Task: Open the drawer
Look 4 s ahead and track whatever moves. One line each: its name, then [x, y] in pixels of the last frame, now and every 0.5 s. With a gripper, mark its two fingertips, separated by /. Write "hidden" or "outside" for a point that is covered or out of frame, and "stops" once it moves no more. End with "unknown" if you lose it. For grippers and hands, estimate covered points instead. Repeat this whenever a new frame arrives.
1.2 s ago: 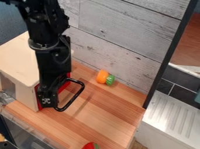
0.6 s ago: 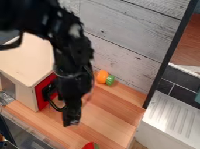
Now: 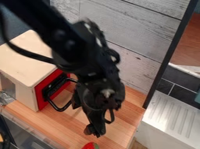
red-fronted wooden drawer with black handle: [41, 78] [41, 78] [41, 78] [44, 80] [53, 85] [65, 92] [72, 95] [74, 96] [74, 96]
black robot gripper: [87, 133]/[74, 108] [87, 113]/[75, 93] [81, 114]/[67, 95] [81, 114]/[72, 101] [89, 116]/[83, 110] [103, 125]/[97, 119] [112, 126]/[106, 121] [118, 126]/[109, 121] [125, 120]/[103, 105]

